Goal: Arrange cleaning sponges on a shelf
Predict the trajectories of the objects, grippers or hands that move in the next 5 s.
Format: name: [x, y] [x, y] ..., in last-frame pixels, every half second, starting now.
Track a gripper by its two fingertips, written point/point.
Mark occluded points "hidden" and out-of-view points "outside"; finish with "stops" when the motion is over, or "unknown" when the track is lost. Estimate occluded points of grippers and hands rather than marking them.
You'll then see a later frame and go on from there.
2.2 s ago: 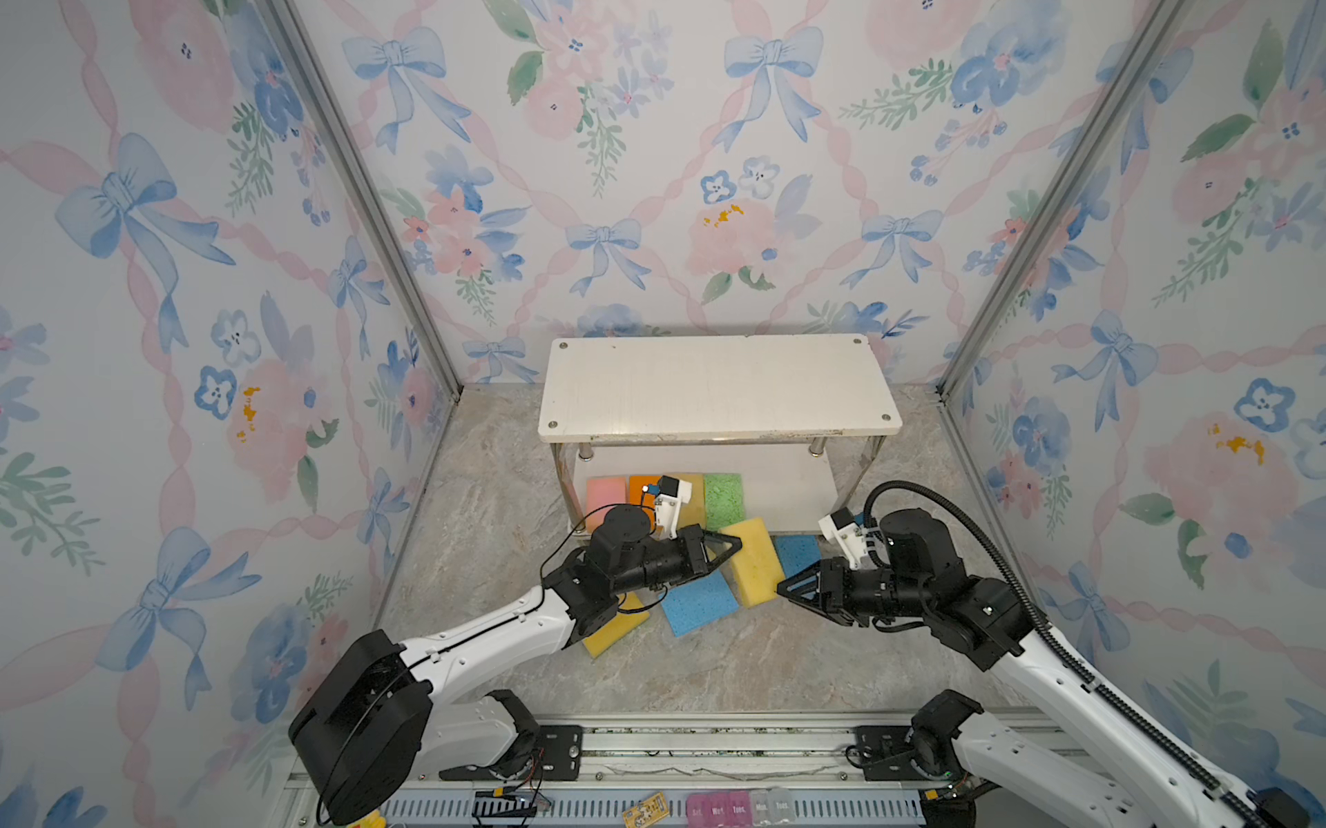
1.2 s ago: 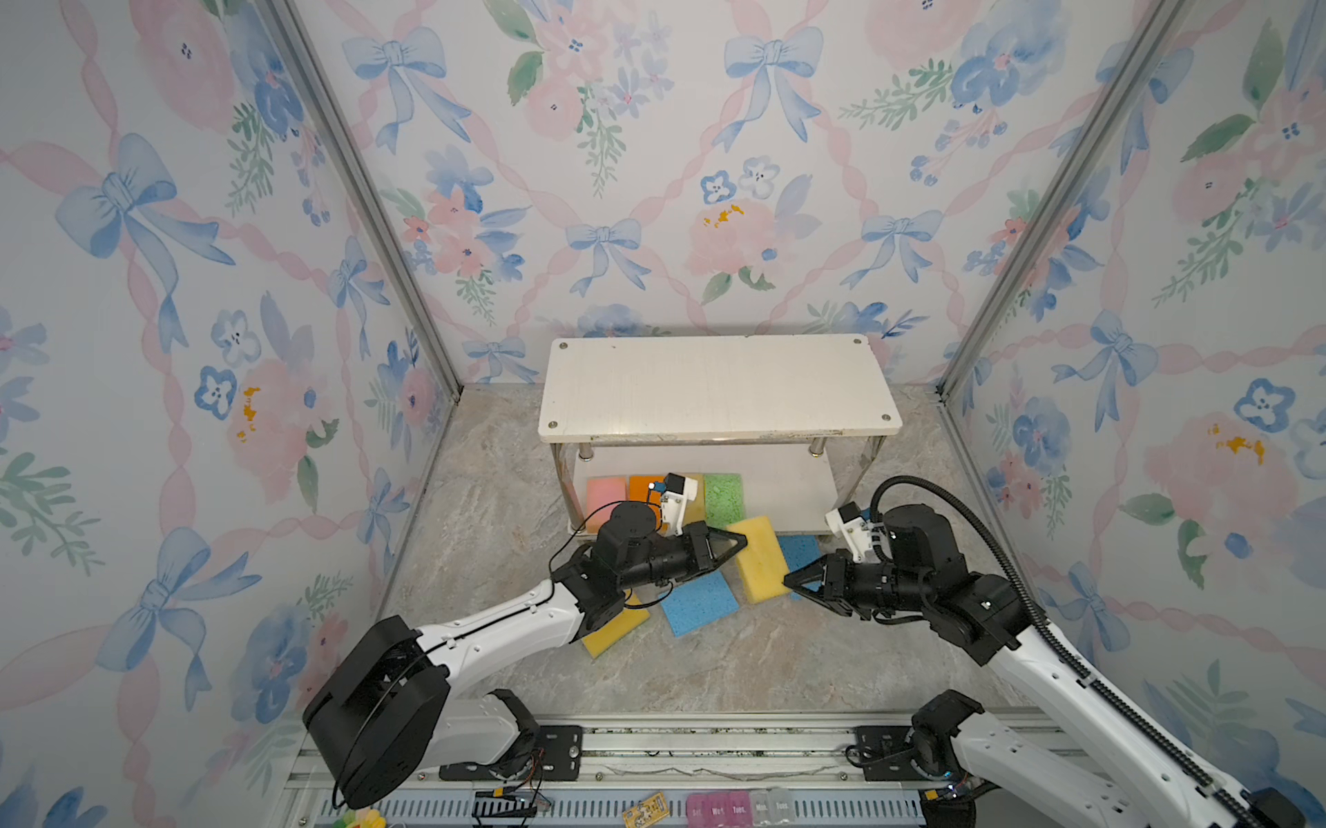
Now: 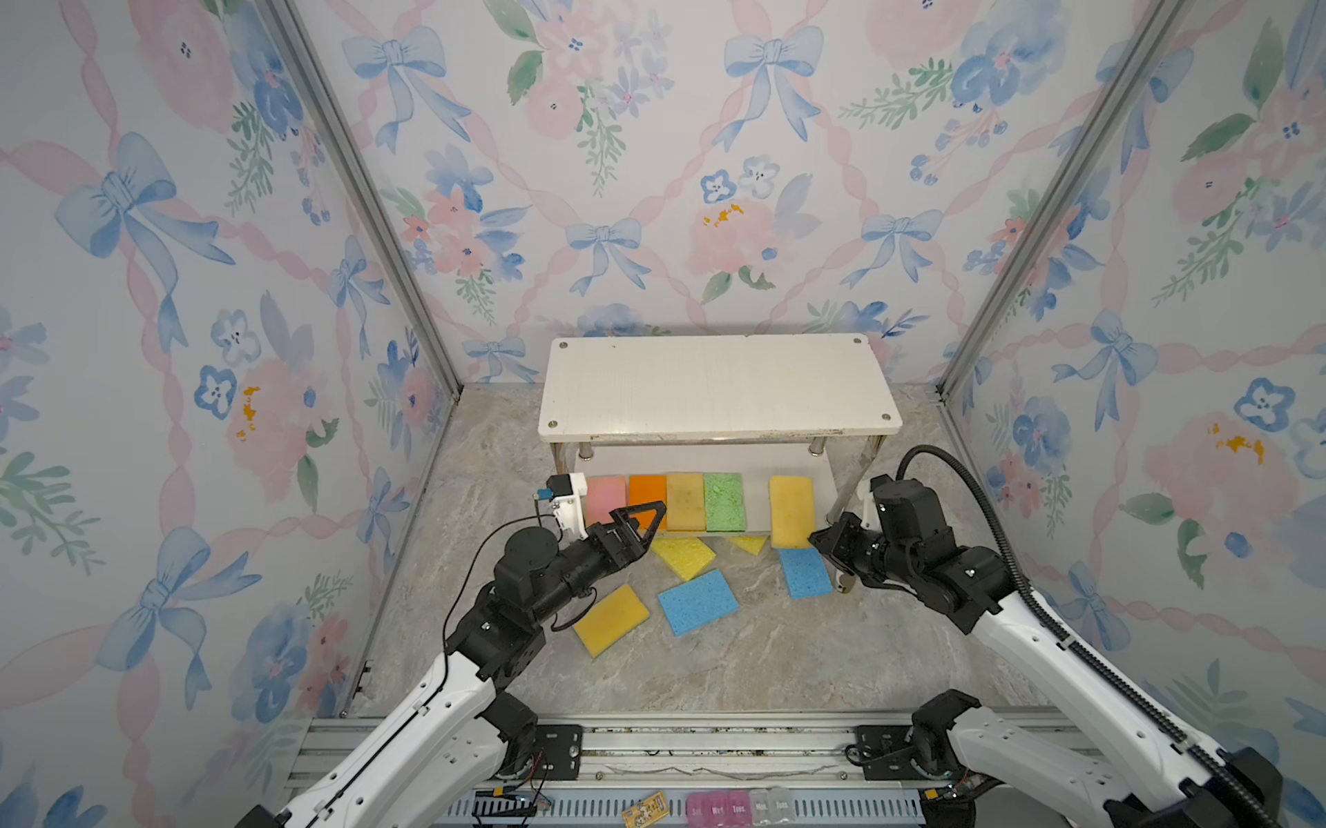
robot's left gripper: [638, 522]/[664, 507] [608, 540]/[634, 517] [602, 540]/[628, 517] [601, 542]/[627, 519] [599, 541]/[624, 519] [599, 546]/[623, 524] stops
robot's right gripper: [812, 538]/[812, 539] [800, 526]/[800, 527] [794, 511]/[795, 511] [790, 514]/[792, 515] [775, 512]/[802, 526] [794, 556]/[809, 575] [779, 528]/[787, 552] [781, 518]/[787, 542] [780, 512]/[786, 537] [782, 505]/[787, 530] [786, 498]/[791, 523]

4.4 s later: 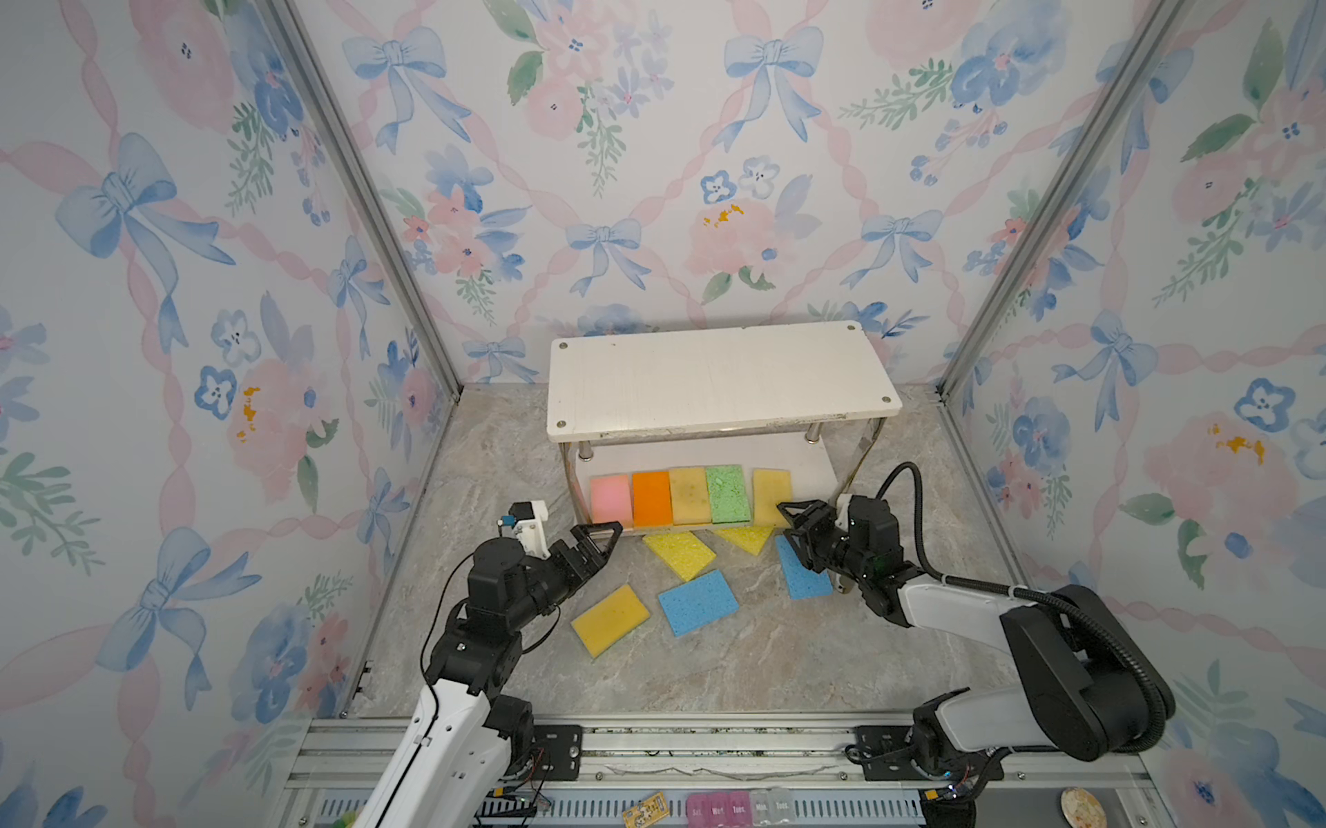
robot's left gripper: [595, 552]/[619, 527] [594, 551]/[619, 524] [595, 553]/[621, 526] [595, 551]/[621, 526] [597, 552]/[622, 526] [597, 552]/[623, 527] [597, 552]/[623, 527] [598, 552]/[623, 527] [596, 551]/[623, 527] [607, 575]/[640, 556] [603, 595]/[654, 590]
robot's right gripper: [780, 505]/[786, 530] [785, 501]/[790, 526] [780, 496]/[784, 521] [792, 507]/[798, 534] [781, 512]/[787, 539] [783, 504]/[789, 531] [787, 496]/[792, 523] [785, 488]/[790, 514] [798, 486]/[805, 515] [791, 566]/[824, 586] [766, 607]/[804, 616]

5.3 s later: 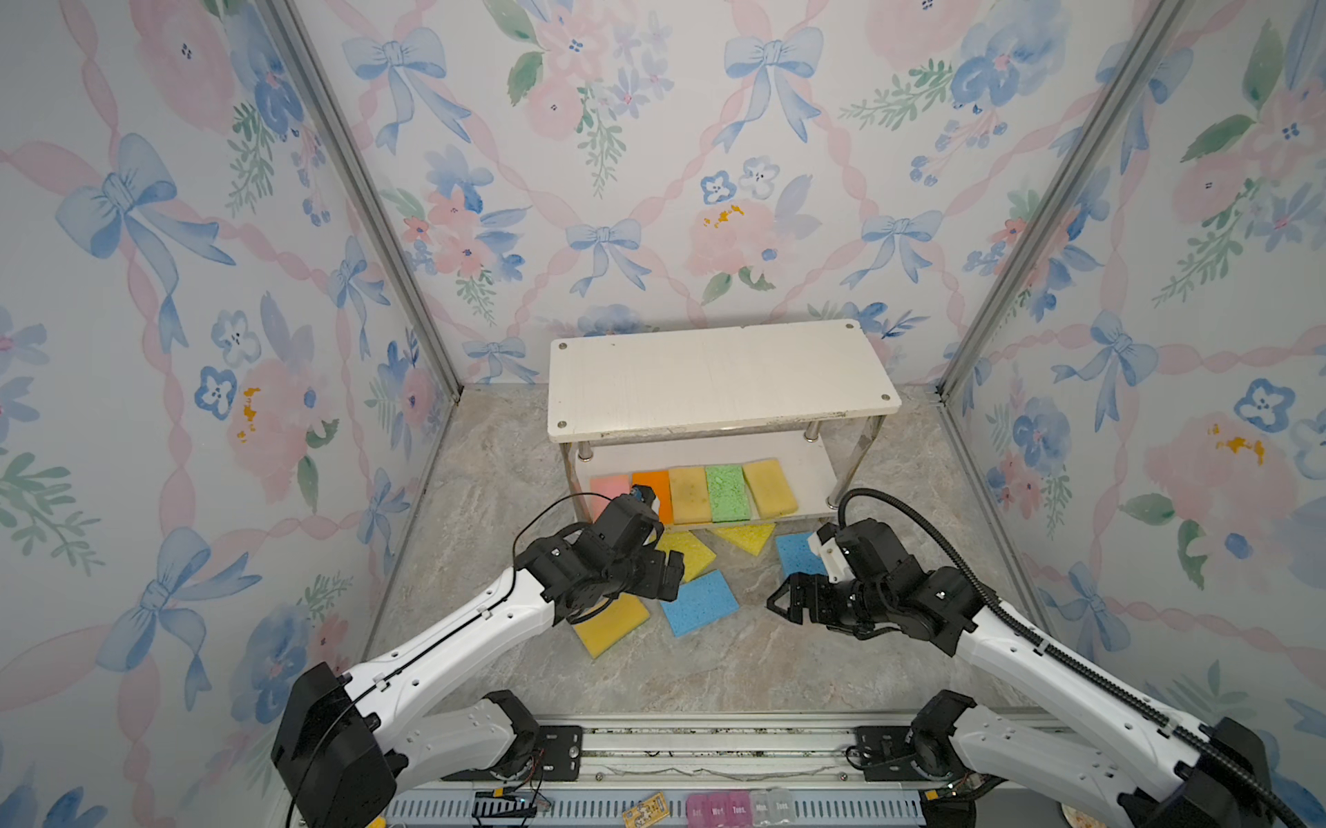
flat yellow sponge: [609, 619] [609, 619] [609, 619] [612, 620] [625, 626] [640, 629] [640, 629] [640, 629] [637, 636] stops
robot's left gripper: [627, 559]/[681, 571] [598, 605]/[653, 614] [597, 608]/[650, 615] [615, 613]/[637, 617] [617, 598]/[640, 595] [629, 613]/[670, 588] [631, 587]/[680, 585] [641, 580]/[691, 596] [629, 602]/[679, 618] [626, 617]/[676, 628] [644, 605]/[696, 614]

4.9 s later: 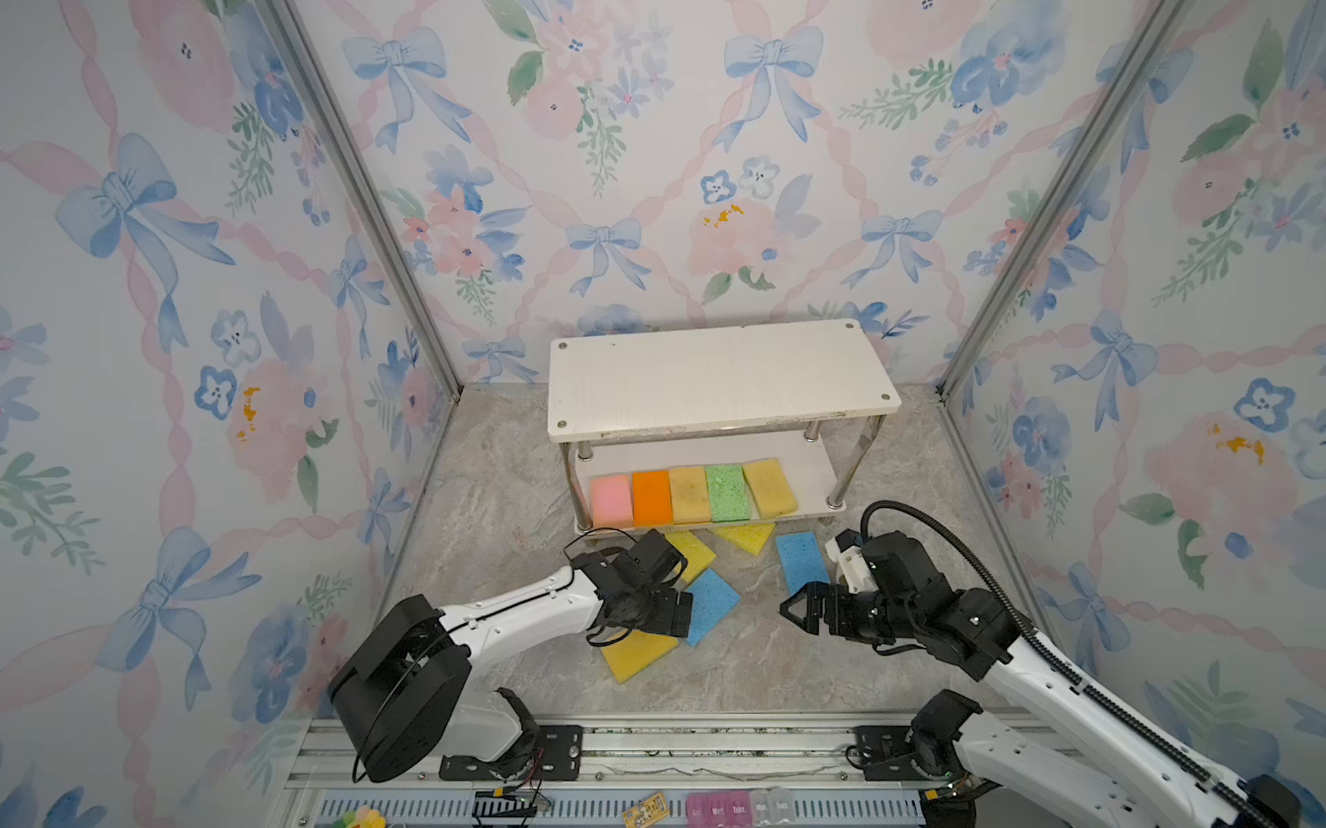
blue sponge: [702, 609] [702, 611] [714, 611] [715, 607] [707, 591] [701, 583] [690, 585] [688, 586] [700, 582] [731, 572] [729, 520]
robot's left gripper: [636, 614]/[688, 622] [671, 604]/[720, 625] [688, 605]/[719, 623] [703, 598]/[741, 605] [694, 613]/[713, 584] [703, 605]/[713, 571] [692, 611]/[701, 577] [692, 609]/[699, 575] [692, 608]/[700, 571] [673, 577]/[695, 539] [638, 557]/[663, 535]
robot's right gripper: [781, 611]/[823, 619] [783, 610]/[824, 618] [790, 609]/[831, 618] [790, 609]/[832, 620] [758, 629]/[795, 627] [715, 614]/[749, 605] [705, 604]/[727, 597] [700, 604]/[717, 598] [708, 600]/[712, 599] [751, 585]/[754, 584] [774, 553]/[775, 552]

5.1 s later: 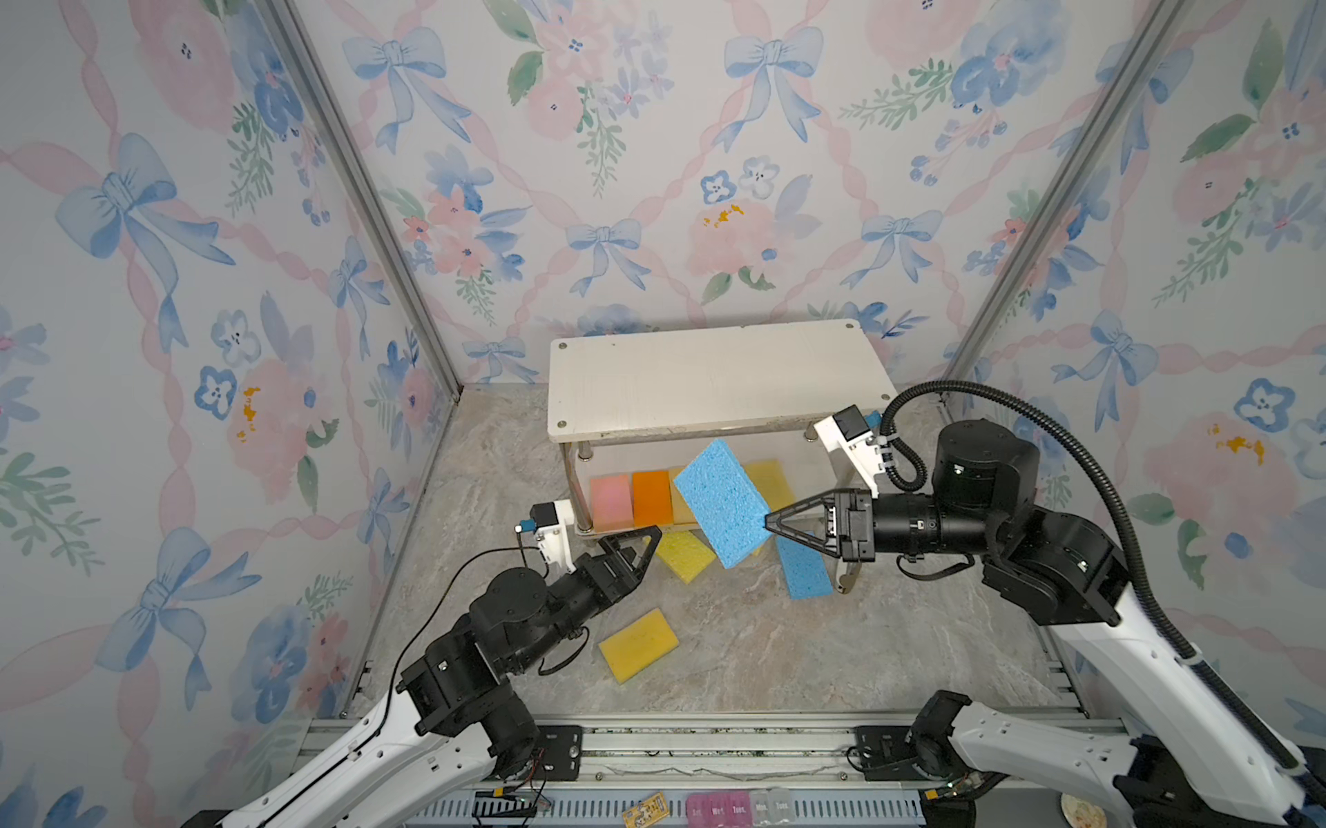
blue sponge: [723, 503] [686, 371] [603, 364] [587, 374] [582, 383] [582, 390] stops
robot's left gripper: [634, 551]/[659, 531] [628, 567]/[665, 546] [622, 573]/[659, 553] [617, 584]/[652, 563] stops
robot's right gripper: [767, 521]/[768, 521] [712, 390]/[713, 392] [621, 380]/[623, 382] [596, 389]/[598, 391] [596, 392]/[598, 394] [592, 397]/[599, 405] [592, 406]/[613, 422] [582, 407]/[615, 419] [580, 416]/[615, 424] [576, 417]/[612, 425] [585, 419]/[624, 421]

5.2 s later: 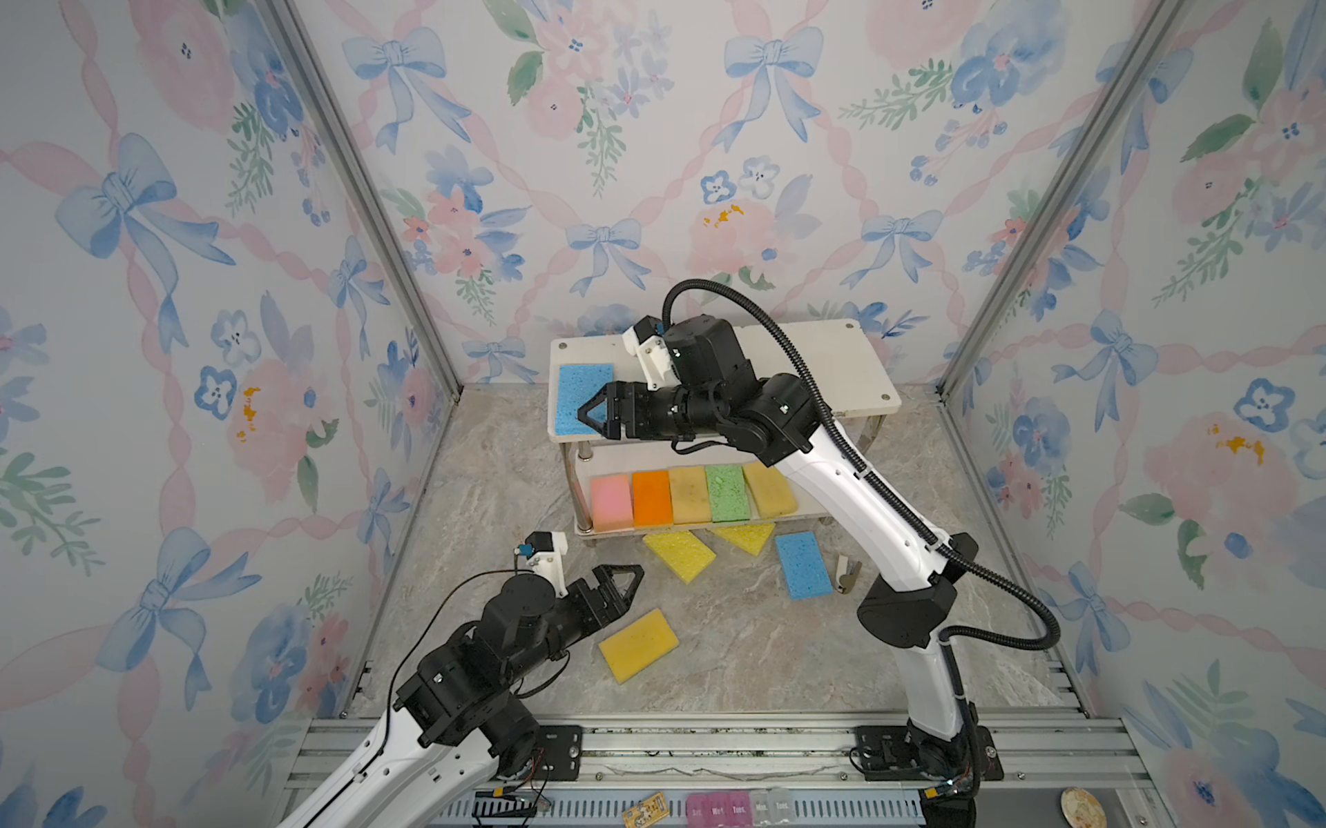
robot's left gripper: [606, 593]/[642, 571] [602, 597]/[638, 575] [607, 591]/[648, 572] [624, 609]/[674, 603] [645, 611]/[700, 624] [641, 603]/[694, 624] [637, 603]/[689, 624] [620, 608]/[672, 622] [608, 616]/[660, 623] [607, 621]/[659, 623] [631, 642]/[683, 639]
robot's right gripper: [580, 414]/[618, 416] [571, 408]/[608, 411] [608, 407]/[647, 404] [768, 514]/[808, 511] [774, 534]/[816, 535] [769, 553]/[812, 566] [764, 543]/[805, 567] [747, 530]/[786, 553] [727, 522]/[766, 543] [713, 545]/[753, 555] [728, 565]/[767, 569]

